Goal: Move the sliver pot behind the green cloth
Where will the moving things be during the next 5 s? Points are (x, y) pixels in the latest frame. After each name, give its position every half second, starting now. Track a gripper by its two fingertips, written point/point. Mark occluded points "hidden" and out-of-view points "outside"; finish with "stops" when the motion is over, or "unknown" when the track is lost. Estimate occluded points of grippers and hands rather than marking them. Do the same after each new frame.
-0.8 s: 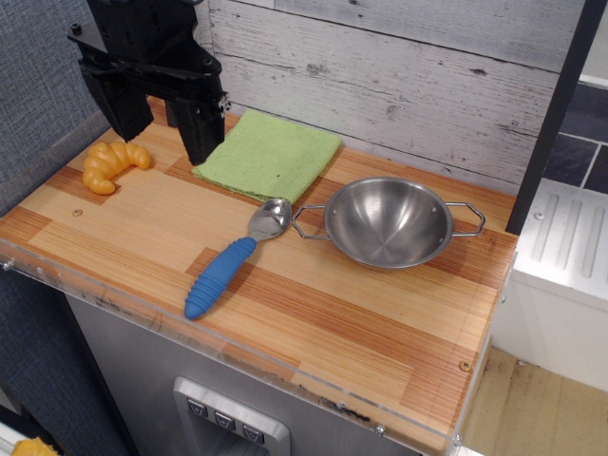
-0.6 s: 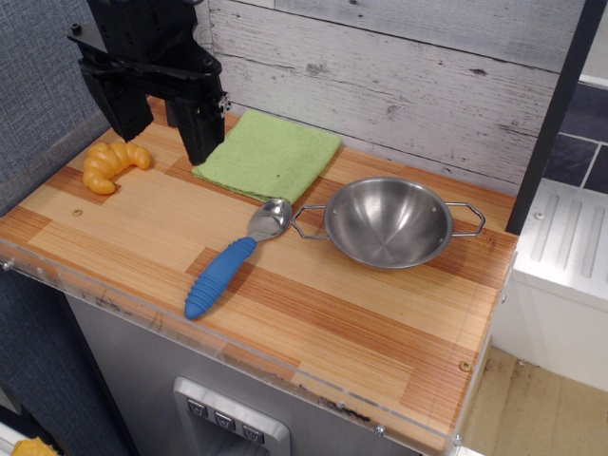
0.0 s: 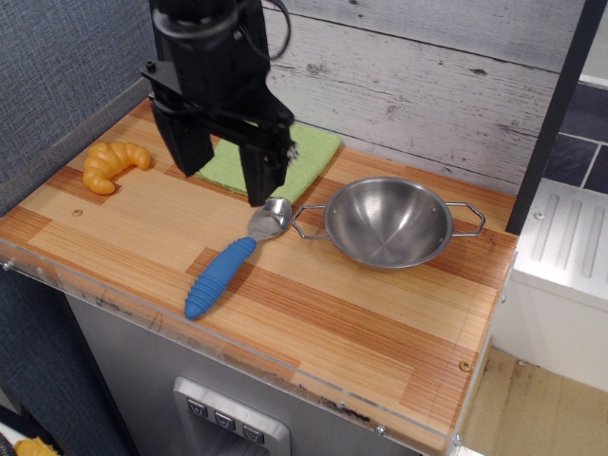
silver pot: (389, 222) (389, 222) (389, 222) (387, 222) (381, 223) (374, 223) (369, 220) (350, 182) (276, 136) (165, 149) (107, 204)
black robot gripper: (193, 171)/(260, 201) (293, 216)/(357, 254) (345, 223)/(404, 258) (357, 229)/(412, 267) (369, 242)/(413, 275) (380, 254)/(415, 282) (389, 256)/(412, 279) (374, 203)/(391, 216) (305, 143)/(317, 149) (192, 154)/(203, 159) (132, 211)/(143, 216)

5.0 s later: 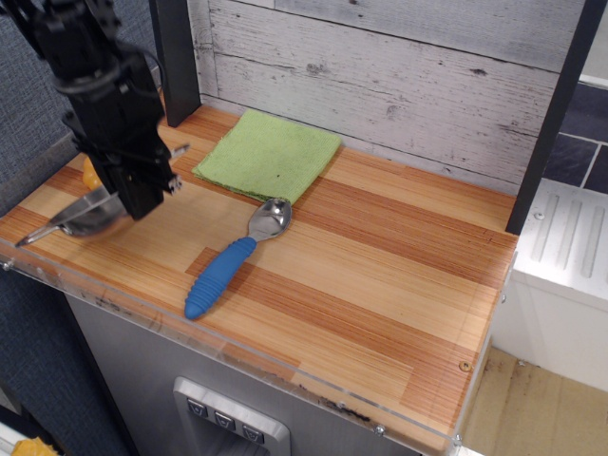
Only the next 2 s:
silver pot: (107, 204) (110, 212) (119, 219) (124, 222) (124, 221)
black robot gripper: (132, 211)/(143, 216) (137, 222)/(148, 227) (146, 232)/(174, 243) (151, 199)/(198, 217) (155, 159)/(217, 186)

